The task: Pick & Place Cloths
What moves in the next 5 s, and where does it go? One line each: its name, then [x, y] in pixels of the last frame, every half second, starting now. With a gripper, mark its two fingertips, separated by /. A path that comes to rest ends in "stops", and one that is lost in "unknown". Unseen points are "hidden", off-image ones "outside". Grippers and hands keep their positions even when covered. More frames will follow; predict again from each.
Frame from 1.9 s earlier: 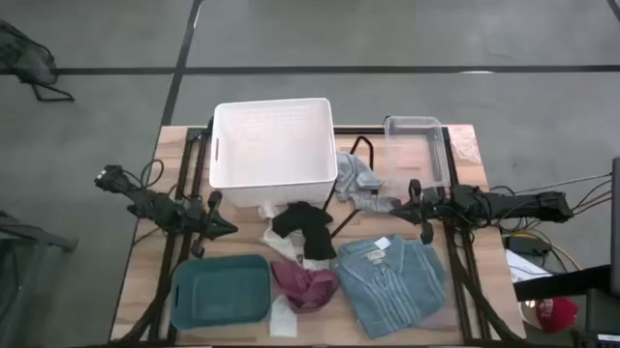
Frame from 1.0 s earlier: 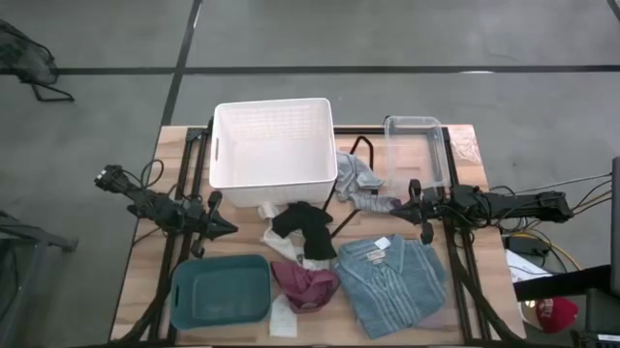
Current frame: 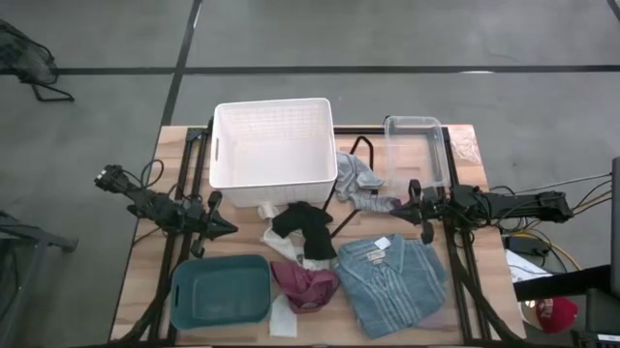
robot's right gripper: [389, 214]/[389, 213] [390, 211]/[390, 211] [395, 199]/[395, 199] [400, 206]/[400, 206] [408, 275]/[408, 275] [410, 318]/[410, 318] outside outside/[420, 346] outside/[409, 326] [402, 339]/[398, 318] [398, 332]/[394, 315]

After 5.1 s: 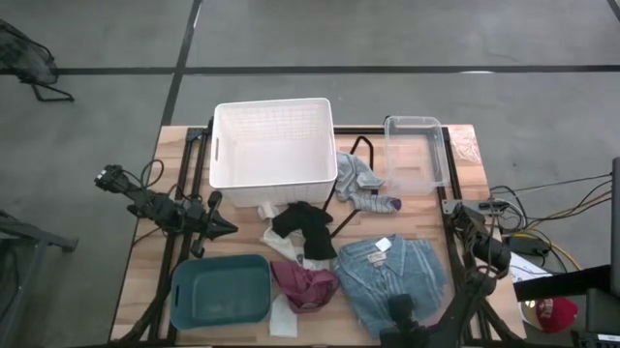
robot's right gripper: [397, 329]/[394, 316] [394, 320]/[394, 320] [392, 314]/[392, 314] [393, 315]/[393, 314] [392, 316]/[392, 314] [390, 317]/[390, 309] [391, 311]/[391, 311] [394, 316]/[394, 316] [395, 319]/[395, 316] [398, 313]/[398, 300] [414, 329]/[428, 318]

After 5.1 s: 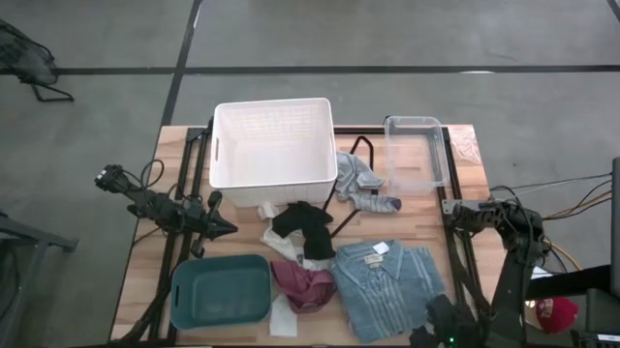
blue striped shirt: [387, 289] [387, 289] [387, 289] [387, 288] [386, 286] [386, 287] [387, 288] [387, 288] [386, 287] [386, 282] [383, 262]
robot's right gripper: [413, 331]/[428, 322] [404, 343]/[411, 325] [406, 344]/[400, 322] [405, 330]/[400, 311] [397, 322]/[395, 306] [399, 320]/[399, 319] [398, 321]/[398, 319] [398, 319]/[398, 314] [399, 316]/[400, 308] [396, 308]/[396, 307] [387, 260]/[387, 259]

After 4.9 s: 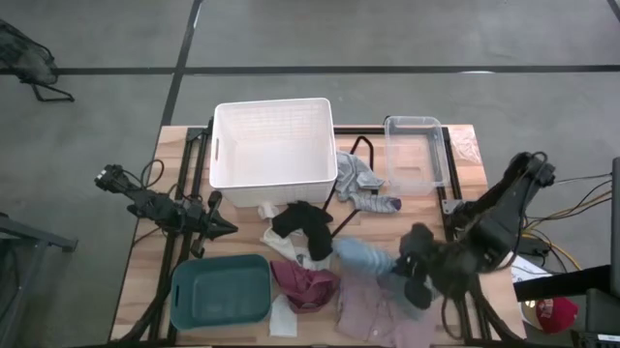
blue striped shirt: [386, 271] [371, 229] [356, 167] [329, 160] [302, 152] [297, 157] [305, 160] [312, 161] [312, 161] [308, 159] [299, 152]
robot's right gripper: [388, 269]/[388, 268] [379, 219]/[379, 218] [372, 146]/[373, 146] [335, 112]/[335, 111] [267, 123]/[267, 122] [238, 131]/[239, 130] [250, 125]/[254, 118] [321, 141]/[330, 133] [331, 165]/[340, 157] [333, 158]/[334, 157] [331, 148]/[332, 148]

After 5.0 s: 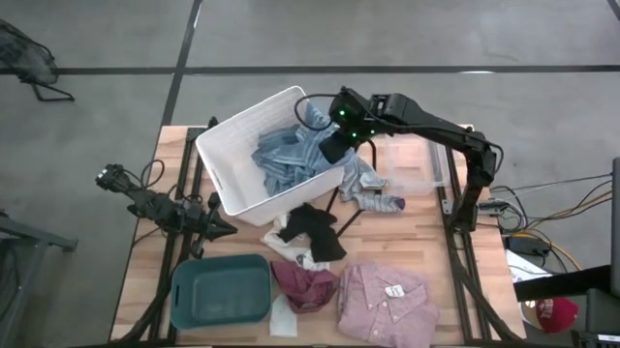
blue striped shirt: [299, 152] [305, 160] [305, 160] [306, 160] [306, 160] [300, 159] [282, 162] [293, 168] stops
robot's right gripper: [331, 148]/[332, 148] [336, 155]/[337, 154] [329, 155]/[329, 155] [339, 158]/[344, 154] [343, 161]/[347, 158] [333, 147]/[333, 147] [288, 149]/[289, 148] [304, 166]/[311, 161] [350, 226]/[357, 216] [389, 278]/[393, 264] [396, 282]/[400, 269]

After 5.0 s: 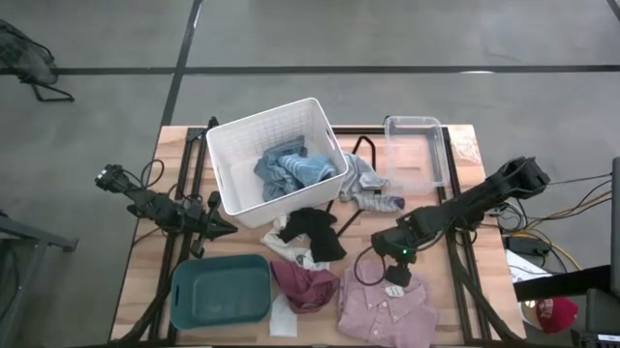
pink collared shirt: [387, 305] [387, 305] [385, 306] [380, 307] [372, 302] [353, 275] [336, 247] [316, 204] [282, 156] [253, 148] [277, 159]
maroon cap: [305, 286] [305, 286] [305, 286] [303, 287] [301, 285] [295, 277] [290, 272] [294, 276] stops
robot's right gripper: [396, 282]/[400, 269] [394, 282]/[399, 269] [392, 280]/[395, 270] [385, 273]/[386, 272] [372, 275]/[372, 275] [360, 261]/[361, 260] [349, 239]/[349, 239] [335, 197]/[335, 197] [292, 142]/[292, 142] [257, 134]/[257, 134] [279, 147]/[279, 147]

